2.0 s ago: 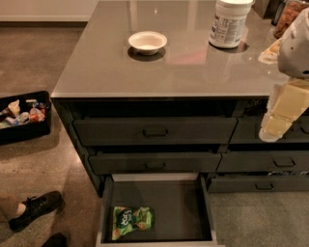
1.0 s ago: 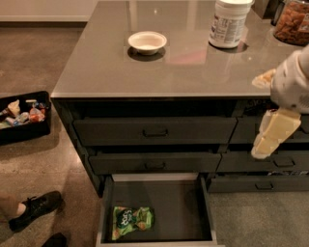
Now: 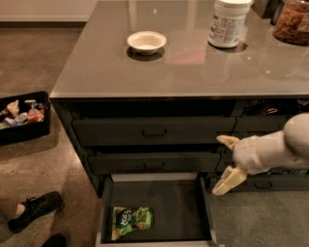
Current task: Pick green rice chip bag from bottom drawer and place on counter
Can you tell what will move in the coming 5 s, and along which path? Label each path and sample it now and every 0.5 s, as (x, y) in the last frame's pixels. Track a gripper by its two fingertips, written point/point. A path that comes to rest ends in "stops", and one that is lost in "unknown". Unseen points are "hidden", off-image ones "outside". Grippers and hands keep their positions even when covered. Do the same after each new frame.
robot gripper: (217, 138)/(214, 193) (190, 155)/(188, 209) (180, 163)/(178, 215) (177, 169)/(174, 220) (168, 180)/(164, 226) (157, 189)/(155, 232) (146, 195)/(146, 237) (139, 196)/(139, 238) (136, 198)/(134, 238) (137, 201)/(134, 231) (138, 204)/(135, 224)

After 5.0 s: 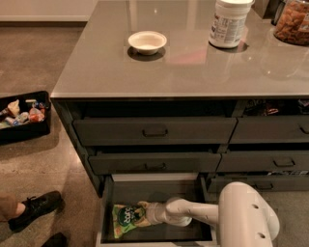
green rice chip bag: (132, 219) (137, 216) (141, 216) (149, 214) (160, 210) (165, 203) (170, 184) (172, 178) (176, 175) (181, 147) (186, 120)
robot gripper: (138, 204)/(135, 224) (142, 205)/(140, 218) (147, 205)/(146, 217) (156, 201)/(156, 214) (168, 194)/(170, 209) (173, 185)/(177, 200) (178, 165)/(184, 180) (180, 158)/(186, 175) (183, 155)/(189, 172) (190, 127)/(196, 145) (197, 98)/(204, 119)

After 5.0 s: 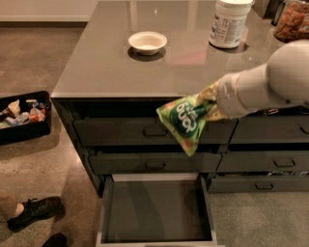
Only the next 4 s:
green rice chip bag: (186, 120) (186, 97) (179, 85) (177, 71) (181, 52) (179, 59) (181, 63) stops
robot gripper: (197, 98)/(204, 119) (198, 74)/(204, 94) (192, 63)/(195, 83) (190, 53)/(189, 72) (196, 38)/(190, 56) (194, 45)/(187, 61) (194, 50)/(186, 65) (193, 51)/(185, 67) (192, 50)/(183, 69)

